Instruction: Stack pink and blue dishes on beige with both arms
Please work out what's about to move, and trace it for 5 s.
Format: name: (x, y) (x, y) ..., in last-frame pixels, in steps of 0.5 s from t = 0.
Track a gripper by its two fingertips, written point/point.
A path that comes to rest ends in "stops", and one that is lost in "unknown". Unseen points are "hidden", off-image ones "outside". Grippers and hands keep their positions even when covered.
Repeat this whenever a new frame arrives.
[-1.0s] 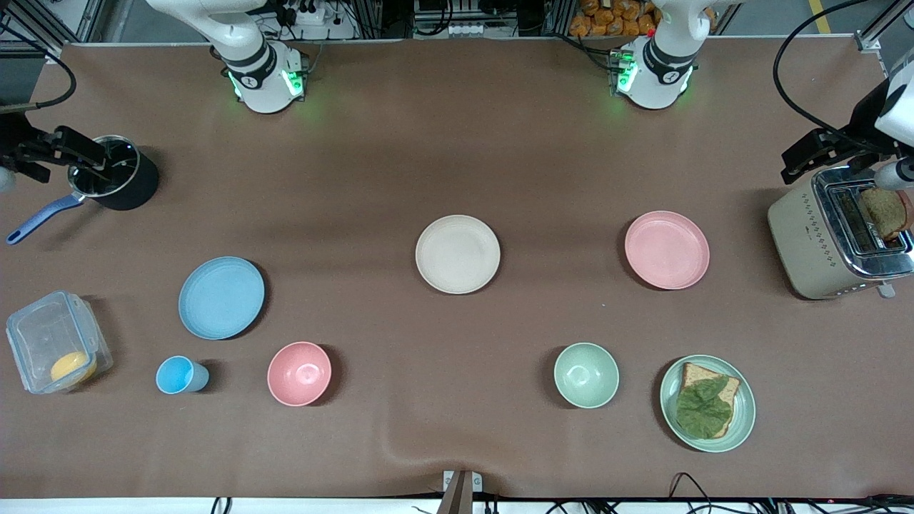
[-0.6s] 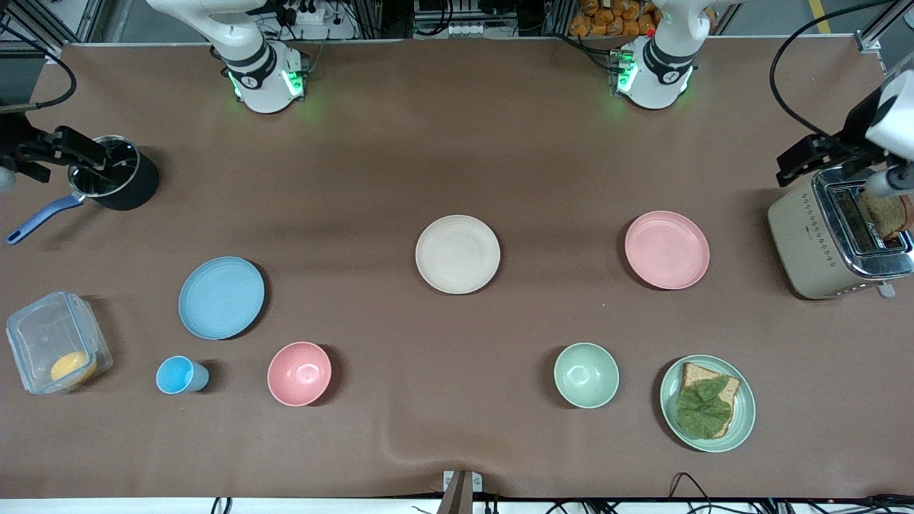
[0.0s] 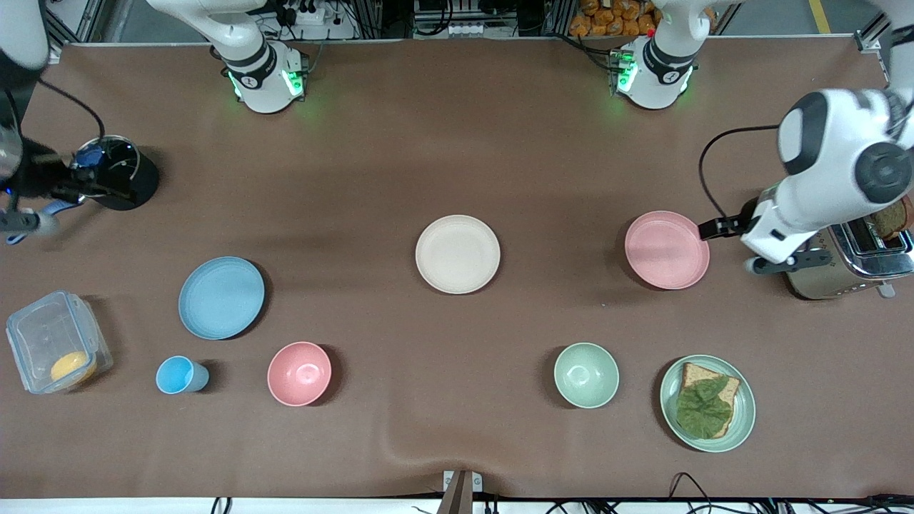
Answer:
blue plate: (221, 297) (221, 297) (221, 297) (223, 297) (230, 296) (236, 289) (246, 275) (268, 263) (304, 258) (341, 253) (383, 248)
pink plate: (667, 250) (667, 250) (667, 250) (667, 252) (657, 263) (594, 267) (507, 253) (469, 247) (465, 249) (461, 251) (458, 253)
robot's left gripper: (703, 237)/(746, 230) (695, 247)/(730, 238) (685, 254)/(718, 244) (691, 252)/(712, 246) (700, 254)/(703, 254) (626, 254)/(628, 253) (544, 234)/(546, 234) (503, 231)/(505, 230) (497, 233)/(499, 232) (493, 244)/(508, 239) (593, 227)/(639, 207)
robot's right gripper: (82, 201)/(134, 200) (139, 271)/(179, 274) (164, 282)/(200, 286) (180, 282)/(204, 286) (195, 286)/(199, 286) (193, 282)/(194, 282) (201, 267)/(203, 267) (223, 256)/(225, 256) (270, 249)/(272, 249) (294, 239)/(295, 239) (344, 236)/(345, 236)

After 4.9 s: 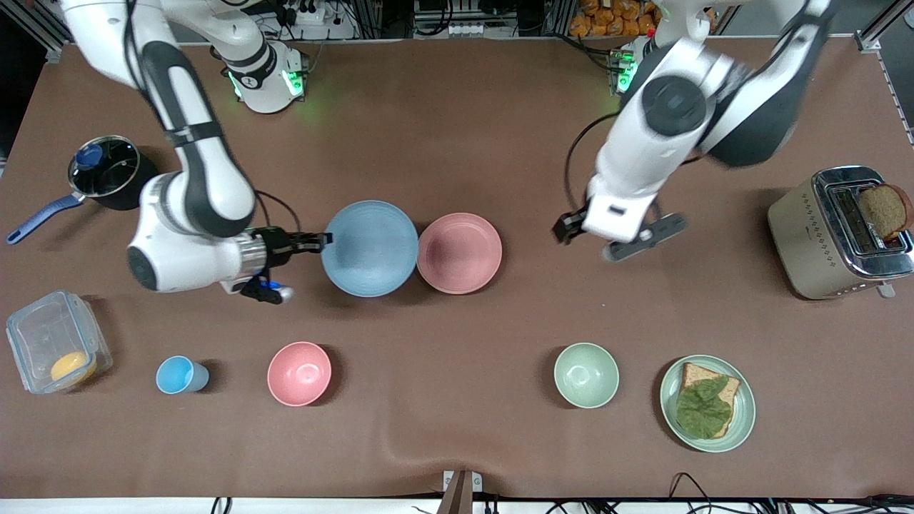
blue plate: (370, 248) (431, 248) (451, 250) (460, 249) stops
robot's left gripper: (565, 238)/(605, 220) (707, 221)/(761, 205) (763, 204)/(820, 190) (776, 199)/(833, 186) (770, 198)/(827, 186) (770, 198)/(827, 185) (775, 189)/(834, 180) (778, 185)/(837, 177) stops
robot's right gripper: (327, 236)/(329, 236) (394, 232)/(395, 232) (418, 233)/(419, 233) (425, 230)/(427, 231) (406, 232)/(429, 239) (318, 241)/(354, 247) (175, 237)/(217, 236) (86, 207)/(139, 202) (48, 201)/(106, 197) (46, 201)/(104, 196) unknown

